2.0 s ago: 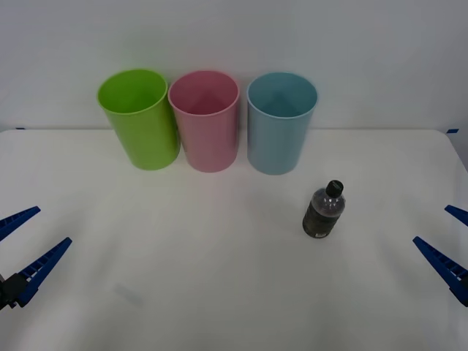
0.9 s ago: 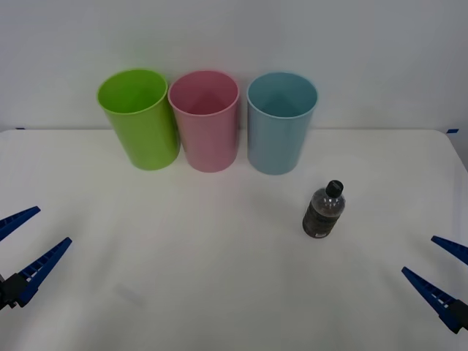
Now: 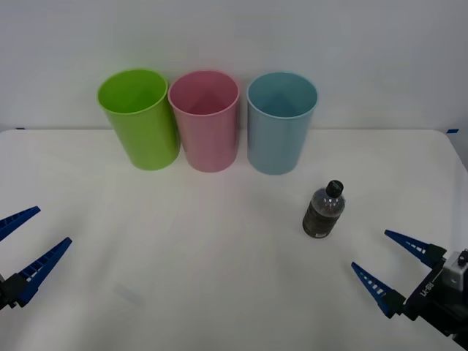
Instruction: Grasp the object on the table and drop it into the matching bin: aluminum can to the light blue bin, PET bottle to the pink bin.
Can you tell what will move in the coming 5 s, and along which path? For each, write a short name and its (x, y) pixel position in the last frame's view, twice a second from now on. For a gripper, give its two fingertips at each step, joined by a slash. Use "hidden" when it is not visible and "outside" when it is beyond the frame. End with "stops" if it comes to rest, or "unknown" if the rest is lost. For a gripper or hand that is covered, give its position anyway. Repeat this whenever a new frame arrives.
PET bottle with black cap: (324, 210) (324, 210) (324, 210) (324, 210) (324, 210) (325, 209) (331, 207) (345, 202) (367, 178) (388, 136) (347, 87)
robot's right gripper: (356, 263)/(387, 233) (332, 248)/(365, 223) (314, 233)/(347, 211) (297, 217)/(329, 198) (296, 213)/(328, 195) (307, 206)/(319, 200) (314, 205)/(323, 200) (325, 197)/(334, 192) (339, 174)/(348, 169) (362, 130)/(371, 125) (313, 87)/(322, 82)

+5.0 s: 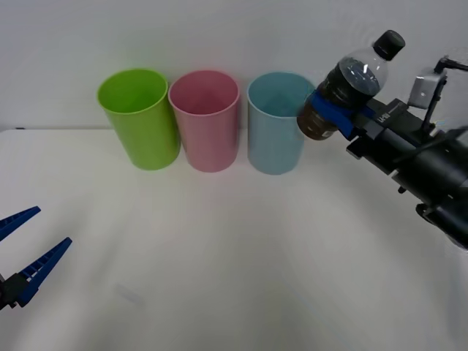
PET bottle with black cap: (347, 87) (286, 57) (244, 41) (220, 34) (209, 32) (209, 81) (209, 119) (210, 118) (211, 120) hidden hidden
robot's right gripper: (313, 87)/(322, 82) (256, 60)/(265, 56) (212, 43)/(222, 41) (190, 36)/(201, 34) (190, 36)/(201, 34) (179, 37)/(212, 33) (185, 45)/(224, 38) (217, 66)/(255, 53) (272, 108)/(307, 89) (330, 157)/(361, 133) (360, 195)/(394, 166)

